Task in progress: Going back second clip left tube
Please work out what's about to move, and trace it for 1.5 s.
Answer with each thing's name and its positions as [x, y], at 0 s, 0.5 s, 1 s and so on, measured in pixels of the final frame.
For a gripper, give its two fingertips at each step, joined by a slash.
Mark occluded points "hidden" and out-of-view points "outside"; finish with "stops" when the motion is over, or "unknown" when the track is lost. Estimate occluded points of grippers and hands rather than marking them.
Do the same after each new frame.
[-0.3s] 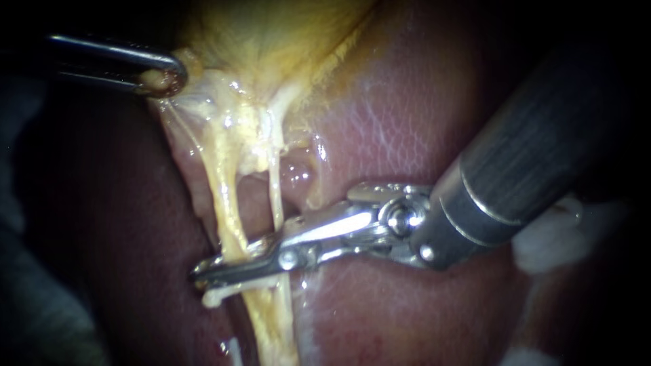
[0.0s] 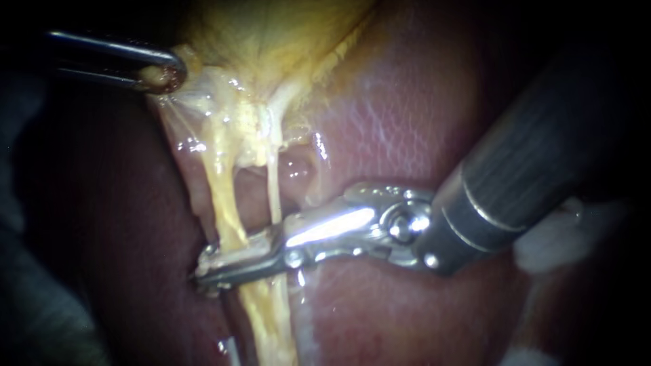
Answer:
right gripper: [203, 257]/[196, 283] [209, 236]/[201, 277] [251, 218]/[246, 272] [334, 197]/[331, 263]

